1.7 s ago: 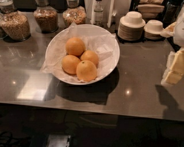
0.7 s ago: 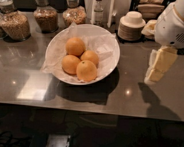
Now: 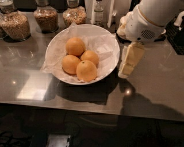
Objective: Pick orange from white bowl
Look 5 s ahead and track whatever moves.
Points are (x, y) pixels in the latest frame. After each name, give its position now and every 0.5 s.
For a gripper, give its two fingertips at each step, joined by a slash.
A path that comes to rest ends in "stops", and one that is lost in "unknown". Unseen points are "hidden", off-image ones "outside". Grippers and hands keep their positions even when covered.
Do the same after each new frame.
robot gripper: (122, 76)/(118, 32) (100, 69)/(100, 30) (92, 67)/(93, 29) (81, 66)/(87, 34) (71, 64)/(80, 35) (66, 60)/(76, 38) (72, 57)/(76, 47) (71, 58)/(76, 47) (71, 61)/(76, 49) (70, 63)/(75, 52) (69, 67)/(75, 55)

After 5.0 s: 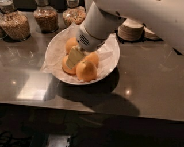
robot gripper: (69, 67)/(75, 55) (65, 69)/(75, 50) (74, 68)/(81, 54) (83, 68)/(87, 57) (80, 72)/(87, 54) (78, 76)/(86, 53) (77, 76)/(85, 57) (76, 76)/(83, 61) (76, 76)/(82, 61) stops

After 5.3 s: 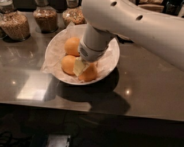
orange: (87, 71) (88, 69) (88, 63) (86, 57) (88, 71) stops
robot gripper: (78, 75)/(82, 63) (78, 72)/(83, 60) (79, 63)/(83, 52) (77, 48)/(81, 40) (76, 37)/(78, 33) (74, 42)/(78, 34) (75, 44)/(78, 34) (75, 57)/(80, 44) (72, 66)/(82, 40) (74, 64)/(83, 40) (73, 66)/(83, 43)

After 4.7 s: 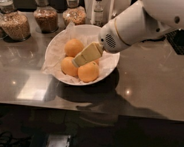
orange: (89, 71) (89, 71) (89, 71) (87, 72) (85, 73) stops
robot gripper: (75, 63)/(84, 40) (72, 68)/(83, 45) (68, 73)/(81, 50) (72, 72)/(79, 57) (74, 69)/(78, 61) (74, 70)/(80, 57) (73, 71)/(83, 54) (84, 70)/(90, 55) (88, 69)/(92, 57) (82, 68)/(88, 55) (78, 71)/(84, 58)

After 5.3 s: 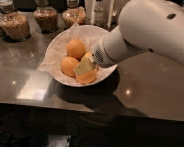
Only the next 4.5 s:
orange: (86, 73) (86, 73) (86, 73) (86, 73) (86, 73) (86, 70) (87, 61) (88, 53) (84, 50) (92, 55)
robot gripper: (76, 73)/(83, 60) (76, 75)/(82, 63) (76, 77)/(82, 65) (76, 77)/(82, 65) (76, 77)/(81, 66) (77, 74)/(81, 63) (77, 65)/(81, 56) (77, 57)/(82, 46) (74, 54)/(80, 42) (84, 63)/(90, 45)

